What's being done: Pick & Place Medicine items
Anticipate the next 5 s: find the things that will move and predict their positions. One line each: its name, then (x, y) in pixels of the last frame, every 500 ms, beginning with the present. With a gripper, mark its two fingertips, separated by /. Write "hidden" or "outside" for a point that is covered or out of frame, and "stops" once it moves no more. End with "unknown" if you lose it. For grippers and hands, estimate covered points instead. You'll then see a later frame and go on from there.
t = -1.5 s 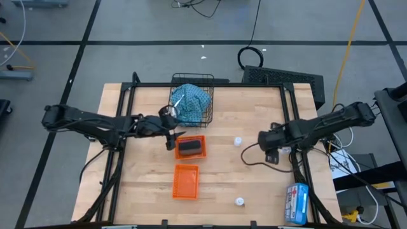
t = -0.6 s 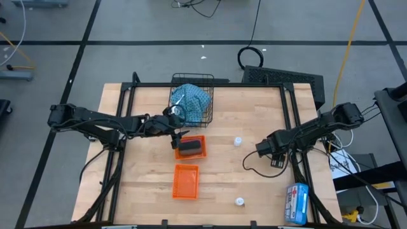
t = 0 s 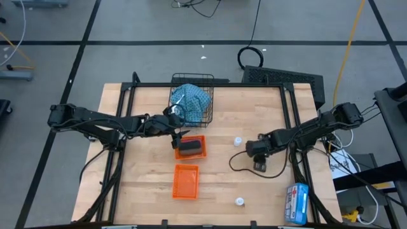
robot's right gripper: (255, 160)/(256, 155) (228, 162)/(227, 157) (226, 164)/(225, 158) (226, 164)/(225, 158) (227, 165)/(225, 158) (227, 165)/(225, 158) (230, 162)/(228, 153) (244, 146)/(246, 138) (241, 147)/(244, 139) (236, 147)/(238, 138) (234, 144)/(235, 139)

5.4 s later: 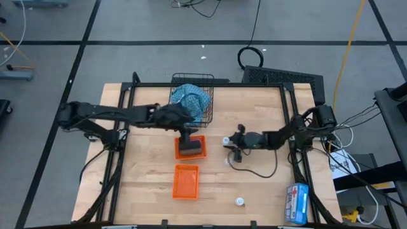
small white medicine bottle: (226, 141) (220, 139) (217, 138) (217, 138) (217, 138) hidden hidden (192, 168) stops
robot's left gripper: (195, 120)/(198, 130) (213, 127)/(213, 137) (216, 132)/(217, 142) (217, 132)/(217, 141) (214, 133)/(214, 139) (197, 155)/(196, 161) (192, 175)/(191, 181) (193, 168)/(193, 174) (195, 162)/(195, 171) (195, 152)/(195, 165) (186, 130)/(188, 143)
robot's right gripper: (223, 145)/(224, 140) (215, 142)/(215, 136) (214, 141)/(214, 135) (214, 141)/(214, 136) (214, 142)/(214, 134) (218, 141)/(219, 133) (220, 141)/(221, 133) (219, 142)/(220, 135) (219, 142)/(220, 135) (229, 141)/(230, 134) (240, 154)/(240, 148)

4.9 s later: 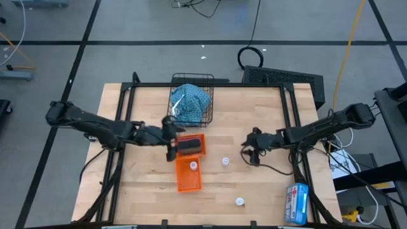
robot's left gripper: (187, 132)/(189, 145) (186, 123)/(189, 137) (188, 125)/(191, 138) (188, 125)/(191, 138) (189, 120)/(193, 133) stops
robot's right gripper: (240, 151)/(241, 145) (236, 164)/(236, 157) (246, 183)/(243, 178) (250, 190)/(248, 181) (247, 199)/(242, 189) (244, 205)/(239, 195) (245, 206)/(239, 196) (246, 207)/(240, 198) (244, 207)/(238, 198) (243, 204)/(236, 196) (235, 200)/(229, 192)

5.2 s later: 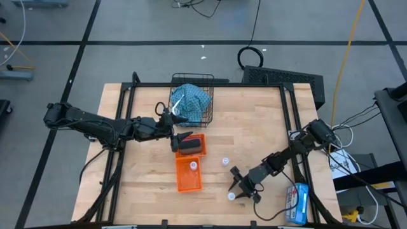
small white medicine bottle: (226, 162) (226, 162) (226, 162) (225, 155) stops
small white medicine bottle: (231, 197) (231, 197) (229, 195) (225, 178) (222, 160) (219, 142) (220, 141) (209, 144) (198, 148) (185, 163) (184, 165)
robot's left gripper: (189, 119)/(193, 132) (189, 119)/(193, 132) (189, 119)/(193, 132) (192, 124)/(195, 135) (208, 134)/(209, 148) (219, 134)/(220, 148) (218, 131)/(219, 143) (218, 136)/(219, 142) (204, 140)/(204, 146) (185, 162)/(185, 168) (186, 162)/(187, 168)
robot's right gripper: (234, 198)/(229, 191) (232, 202)/(225, 194) (229, 199)/(224, 195) (225, 187)/(222, 182) (216, 153)/(216, 147) (215, 144)/(215, 138) (215, 145)/(215, 139) (215, 145)/(215, 139) (218, 145)/(219, 137) stops

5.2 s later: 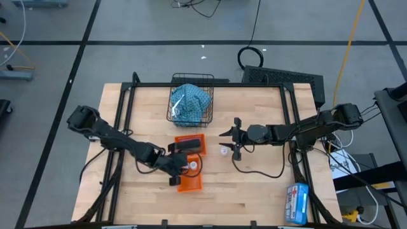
small white medicine bottle: (224, 152) (224, 152) (224, 152) (224, 152) (224, 152) (224, 152) (224, 152) (223, 152) (221, 152) (218, 150) (216, 148)
robot's left gripper: (187, 163)/(188, 169) (187, 162)/(188, 168) (187, 160)/(188, 169) (187, 151)/(187, 161) (174, 128)/(178, 136) (172, 118)/(176, 126) (172, 115)/(176, 122) (172, 114)/(176, 121) (175, 113)/(178, 119) (196, 131)/(197, 140) (217, 142)/(217, 152)
robot's right gripper: (219, 143)/(219, 136) (219, 143)/(219, 136) (219, 143)/(219, 136) (221, 144)/(221, 137) (236, 144)/(237, 138) (233, 150)/(234, 144) (225, 158)/(226, 149) (222, 157)/(223, 150) (219, 155)/(219, 149) (215, 155)/(215, 149) (214, 153)/(214, 147)

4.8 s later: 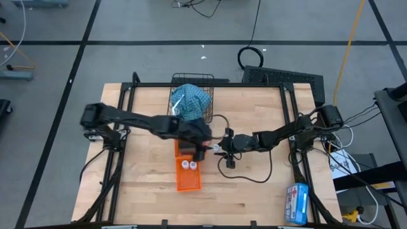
small white medicine bottle: (216, 148) (216, 148) (216, 148) (215, 148) (214, 147) hidden (189, 178) stops
robot's left gripper: (212, 138)/(212, 148) (217, 144)/(217, 153) (217, 144)/(218, 153) (218, 145)/(218, 151) (211, 147)/(210, 152) (196, 172)/(195, 179) (193, 175)/(193, 181) (193, 170)/(193, 179) (191, 170)/(189, 186) (169, 149)/(158, 167) (151, 123)/(146, 143)

